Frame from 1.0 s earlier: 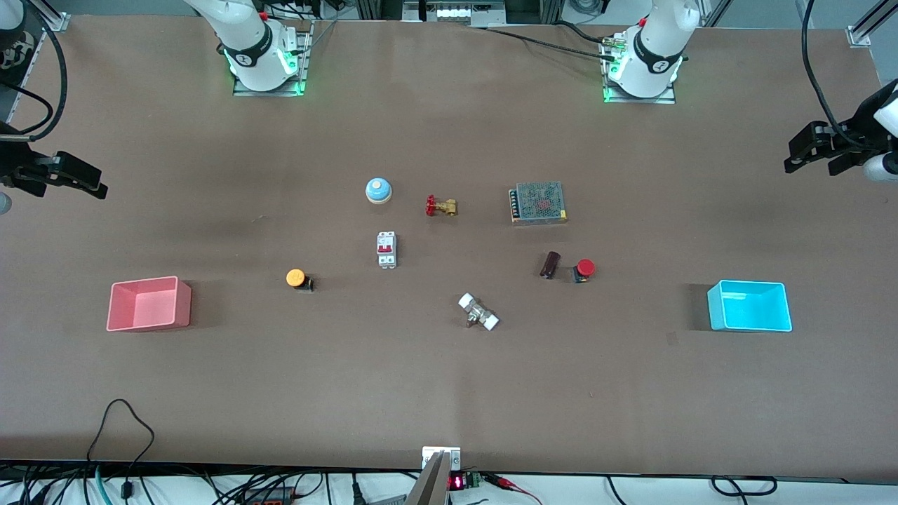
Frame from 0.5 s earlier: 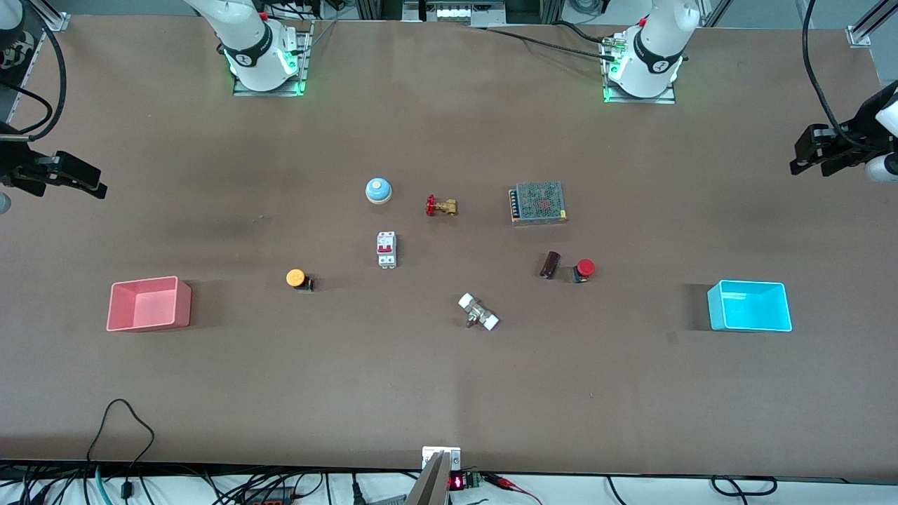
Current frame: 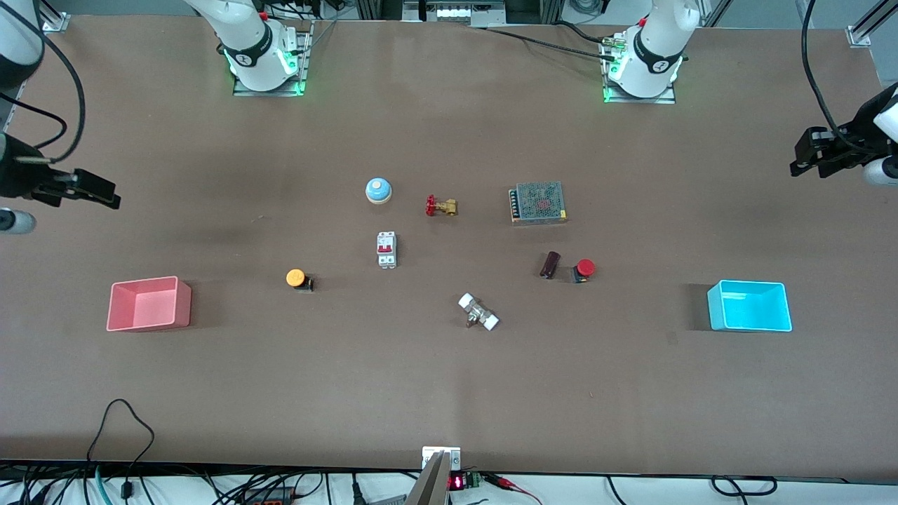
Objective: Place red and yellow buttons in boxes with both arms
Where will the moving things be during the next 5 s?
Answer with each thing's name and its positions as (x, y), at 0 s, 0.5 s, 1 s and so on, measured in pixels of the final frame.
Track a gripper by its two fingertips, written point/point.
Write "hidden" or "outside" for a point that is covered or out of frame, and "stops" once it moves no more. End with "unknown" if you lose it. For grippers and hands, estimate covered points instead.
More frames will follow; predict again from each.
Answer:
yellow push button: (299, 279) (299, 279) (299, 279) (299, 279) (299, 279) (299, 279) (299, 279) (299, 279) (296, 280) (252, 290) (168, 290)
red push button: (582, 271) (582, 271) (582, 271) (582, 271) (582, 271) (582, 271) hidden hidden (591, 272) (650, 286) (721, 298)
robot's left gripper: (792, 171)/(818, 173) (764, 175)/(821, 180) (694, 207)/(743, 214) (619, 243)/(664, 245) (579, 265)/(619, 263) (568, 268)/(606, 267) (565, 266)/(601, 265) (570, 266)/(591, 266) (579, 269)/(596, 268) (641, 284)/(659, 281) (723, 293)/(741, 293)
robot's right gripper: (61, 202)/(115, 204) (122, 237)/(171, 235) (195, 266)/(240, 260) (259, 284)/(300, 278) (269, 284)/(309, 279) (276, 285)/(314, 280) (280, 284)/(313, 280) (287, 284)/(307, 281) (287, 283)/(304, 281) (242, 294)/(260, 294) (156, 286)/(176, 288)

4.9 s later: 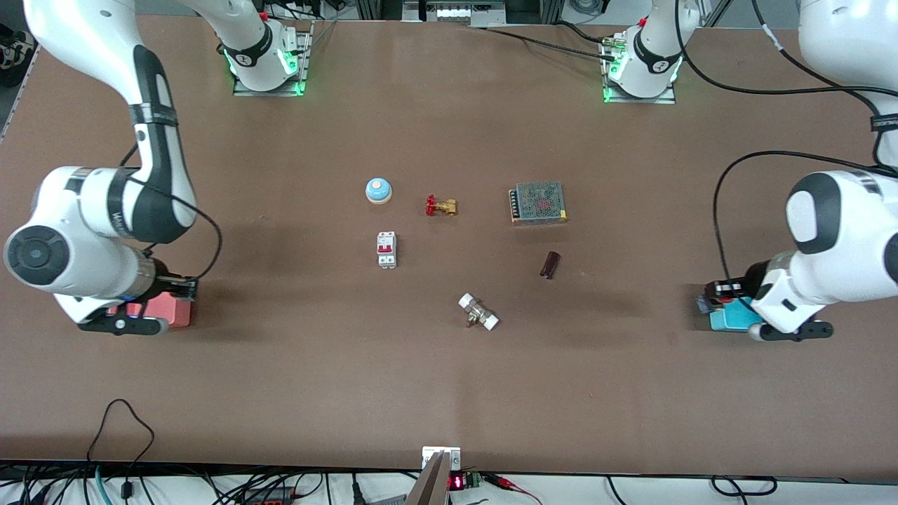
yellow push button: (180, 289) (130, 294) (142, 300) (146, 303) stops
red push button: (713, 297) (749, 300) (757, 303) (752, 307) stops
robot's left gripper: (705, 294)/(723, 293) (748, 294)/(766, 295) (756, 300)/(774, 301) (746, 303)/(763, 304) (743, 306)/(772, 308) (743, 317)/(788, 321) (764, 274)/(815, 279) (778, 210)/(833, 216) (771, 189)/(826, 195) (767, 186)/(823, 189) (784, 175)/(843, 177)
robot's right gripper: (172, 287)/(192, 289) (118, 294)/(138, 294) (133, 302)/(152, 302) (136, 305)/(154, 304) (142, 307)/(159, 306) (128, 311)/(167, 309) (118, 307)/(158, 305) (90, 286)/(133, 283) (106, 241)/(152, 240) (39, 211)/(91, 212) (38, 185)/(93, 190)

